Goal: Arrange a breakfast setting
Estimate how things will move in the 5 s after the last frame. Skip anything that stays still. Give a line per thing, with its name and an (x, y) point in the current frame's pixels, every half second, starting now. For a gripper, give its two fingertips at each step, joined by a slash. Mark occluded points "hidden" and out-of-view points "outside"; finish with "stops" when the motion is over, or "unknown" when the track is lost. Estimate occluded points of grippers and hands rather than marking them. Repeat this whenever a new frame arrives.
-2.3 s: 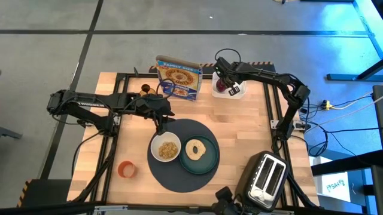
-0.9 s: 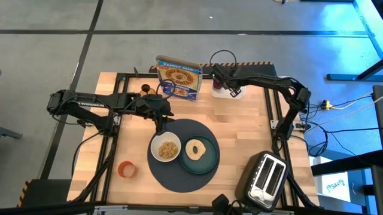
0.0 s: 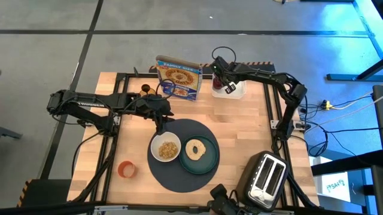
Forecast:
dark red apple: (218, 83) (218, 83) (217, 78) (218, 89) (218, 99) (215, 130) (209, 148) stops
robot's left gripper: (173, 115)/(174, 120) (173, 115)/(174, 119) (173, 114)/(174, 118) (173, 113)/(174, 117) (173, 112)/(175, 116) (173, 110)/(175, 113) (171, 104)/(174, 106) (167, 102)/(172, 106) (154, 89)/(160, 93) (145, 80)/(150, 85) (146, 85)/(149, 91)
robot's right gripper: (217, 77)/(219, 80) (220, 78)/(221, 79) (219, 77)/(219, 77) (221, 76)/(221, 76) (220, 95)/(220, 95) (214, 133)/(214, 133) (210, 148)/(210, 148) (210, 150)/(212, 147) (205, 138)/(210, 130) (203, 125)/(209, 118) (198, 124)/(202, 115)

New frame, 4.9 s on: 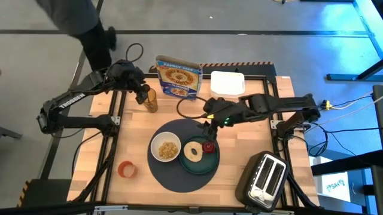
small orange cup: (127, 170) (127, 170) (127, 170) (127, 170) (127, 170) (127, 170) (127, 170) (128, 167) (142, 153) (174, 123) (181, 122)
robot's left gripper: (146, 83)/(150, 90) (140, 82)/(144, 89) (141, 81)/(144, 88) (136, 80)/(139, 85) (129, 120)/(129, 124) (134, 147)/(133, 152) (131, 157)/(130, 163) (130, 162)/(130, 164) (141, 137)/(141, 137) (177, 111)/(177, 111) (180, 116)/(180, 117)
robot's right gripper: (198, 125)/(202, 117) (200, 121)/(202, 111) (197, 119)/(200, 109) (200, 114)/(204, 105) (200, 110)/(203, 101) (210, 115)/(215, 107) (212, 118)/(216, 109) (213, 120)/(217, 111) (223, 111)/(228, 103) (228, 111)/(234, 104) (231, 112)/(237, 106)

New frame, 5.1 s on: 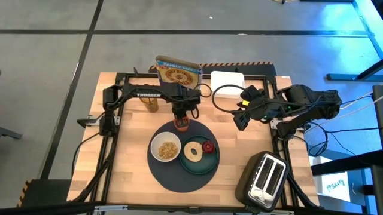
metal spoon: (149, 96) (149, 96) (149, 96) (149, 95) (149, 94) (148, 91) (148, 105) (146, 135) (149, 152) (154, 154) (152, 154)
robot's left gripper: (180, 116)/(180, 117) (178, 102)/(179, 107) (157, 86)/(158, 91) (144, 80)/(146, 85) (144, 86)/(145, 89) (142, 78)/(142, 78) (140, 88)/(140, 88) (135, 126)/(135, 126) (146, 138)/(146, 138) (150, 138)/(150, 139) (150, 138)/(151, 141)
robot's right gripper: (231, 112)/(237, 106) (231, 110)/(237, 104) (231, 109)/(238, 103) (228, 106)/(235, 101) (227, 107)/(233, 102) (227, 107)/(233, 101) (224, 106)/(231, 100) (224, 107)/(230, 101) stops

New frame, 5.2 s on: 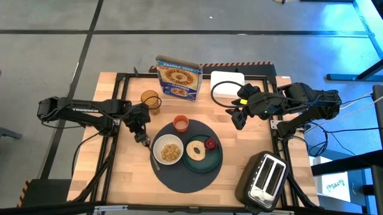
metal spoon: (151, 153) (152, 154) (152, 155) (152, 155) (152, 155) (152, 158) (148, 162) (142, 158) (151, 154) stops
robot's left gripper: (145, 137)/(147, 140) (140, 132)/(142, 136) (146, 136)/(146, 137) (145, 135)/(146, 136) (140, 134)/(142, 138) (145, 140)/(145, 141) (150, 141)/(150, 141) (141, 138)/(141, 138) (151, 134)/(151, 134) (155, 135)/(155, 135) (153, 136)/(155, 137)

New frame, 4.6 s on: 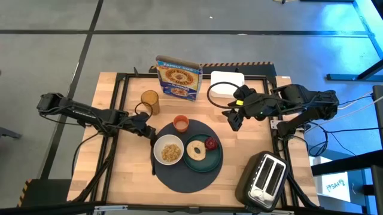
robot's left gripper: (155, 134)/(155, 134) (152, 138)/(154, 140) (152, 151)/(153, 153) (154, 156)/(156, 157) (153, 152)/(154, 153) (146, 146)/(147, 147) (147, 155)/(148, 156) (153, 165)/(153, 166) (154, 164)/(154, 164) (147, 164)/(147, 164) (155, 171)/(155, 171)
robot's right gripper: (222, 113)/(228, 106) (222, 113)/(228, 106) (224, 114)/(230, 108) (225, 112)/(231, 106) (224, 112)/(230, 106) (219, 126)/(225, 119) (222, 131)/(228, 125) (221, 131)/(227, 126) stops

